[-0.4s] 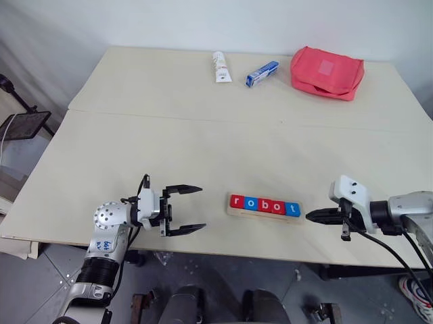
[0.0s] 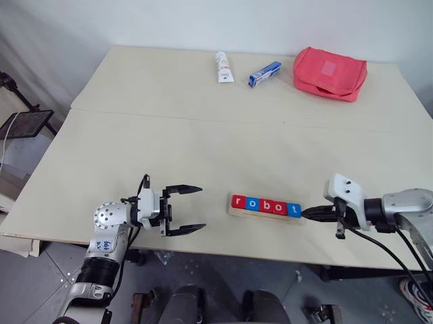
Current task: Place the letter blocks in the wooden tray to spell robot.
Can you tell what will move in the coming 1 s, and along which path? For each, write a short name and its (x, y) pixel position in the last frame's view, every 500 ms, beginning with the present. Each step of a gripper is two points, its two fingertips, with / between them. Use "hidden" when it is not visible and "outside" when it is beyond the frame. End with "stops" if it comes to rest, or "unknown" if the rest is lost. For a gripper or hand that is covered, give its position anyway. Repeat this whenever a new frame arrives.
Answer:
left gripper: (202, 189)/(206, 225) (202, 189)/(206, 225) (184, 171)/(194, 203)
right gripper: (301, 213)/(302, 215) (300, 212)/(300, 215) (334, 205)/(331, 234)

